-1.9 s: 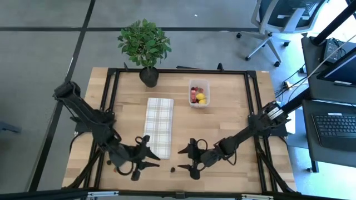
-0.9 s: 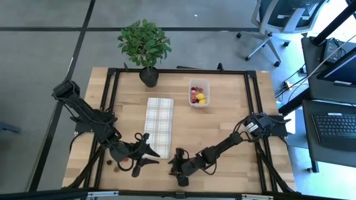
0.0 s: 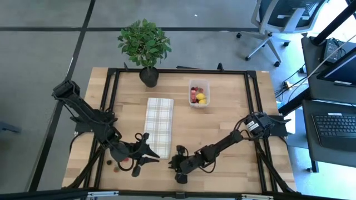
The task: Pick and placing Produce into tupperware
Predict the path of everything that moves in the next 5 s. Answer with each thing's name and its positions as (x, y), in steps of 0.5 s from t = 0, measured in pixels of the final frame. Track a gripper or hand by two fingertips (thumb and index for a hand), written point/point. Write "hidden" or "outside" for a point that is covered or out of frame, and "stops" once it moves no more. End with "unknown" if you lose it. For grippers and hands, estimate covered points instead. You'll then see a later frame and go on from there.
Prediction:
dark blackberry: (171, 166) hidden hidden hidden hidden (196, 99) stops
robot's left gripper: (160, 158)/(159, 160) (160, 158)/(159, 160) (163, 153)/(162, 154) (163, 151)/(163, 152) (163, 150)/(163, 153) (159, 153)/(157, 161) (151, 159)/(146, 168) (135, 151)/(130, 161) (128, 154)/(124, 163) (127, 154)/(124, 161) (125, 160)/(123, 165)
robot's right gripper: (171, 168)/(171, 165) (175, 141)/(176, 137) (201, 94)/(203, 93) (198, 94)/(201, 92) (195, 96)/(200, 93) (195, 107)/(200, 99) (213, 116)/(217, 107) (206, 122)/(211, 115) stops

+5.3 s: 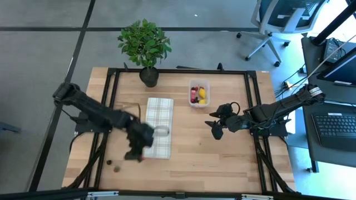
red strawberry: (141, 158) (171, 122) (195, 95) (198, 96) stops
robot's left gripper: (142, 158)/(140, 162) (184, 104)/(184, 108) (196, 94)/(197, 97) (200, 95)/(201, 99) (198, 91)/(200, 97) (174, 103)/(173, 112) (131, 136)/(128, 147) (120, 159)/(119, 169) (120, 164)/(119, 173) stops

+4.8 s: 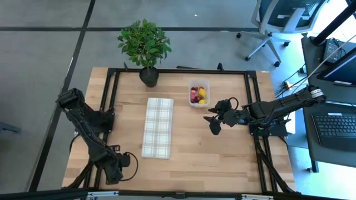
green-topped strawberry: hidden hidden hidden hidden hidden (178, 134) (193, 96) (195, 98) stops
robot's left gripper: (118, 164)/(118, 172) (118, 164)/(118, 172) (117, 166)/(117, 171) (117, 169)/(117, 169) (134, 178)/(134, 178) (185, 133)/(185, 133) (193, 92)/(193, 92) (197, 94)/(197, 94) (195, 96)/(195, 96) stops

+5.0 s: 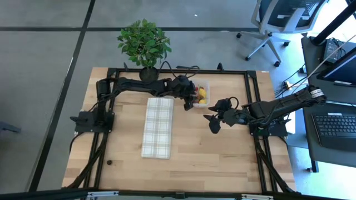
robot's left gripper: (196, 94)/(197, 98) (178, 94)/(178, 102) (122, 128)/(123, 134) (111, 150)/(111, 155) (109, 162)/(110, 169) (110, 157)/(110, 168) (115, 157)/(110, 167) (114, 157)/(108, 165) (113, 157)/(109, 163) (114, 157)/(111, 162) (114, 157)/(112, 161)

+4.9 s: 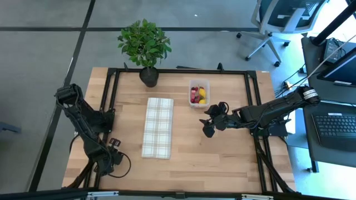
dark blackberry: hidden hidden (162, 163) (192, 99) (201, 96) (200, 96) (197, 94) stops
robot's left gripper: (114, 157)/(112, 161) (118, 173)/(116, 176) (164, 163)/(162, 166) (193, 99)/(193, 103) (201, 92)/(202, 96) (198, 92)/(200, 96) (199, 86)/(199, 93) (164, 73)/(166, 80) (141, 87)/(143, 93) (138, 92)/(139, 97) (139, 94)/(140, 100)
robot's right gripper: (200, 120)/(204, 113) (199, 120)/(204, 113) (195, 122)/(199, 114) (198, 111)/(201, 102) (206, 106)/(211, 98) (206, 106)/(211, 98) (208, 102)/(213, 93) (213, 89)/(219, 81) (231, 89)/(235, 82) (231, 92)/(235, 86) (230, 94)/(234, 88)

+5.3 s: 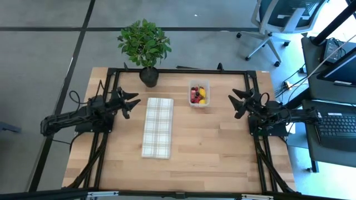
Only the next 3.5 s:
human hand: outside outside outside outside outside outside (342, 159)/(336, 155) (334, 148)/(328, 144)

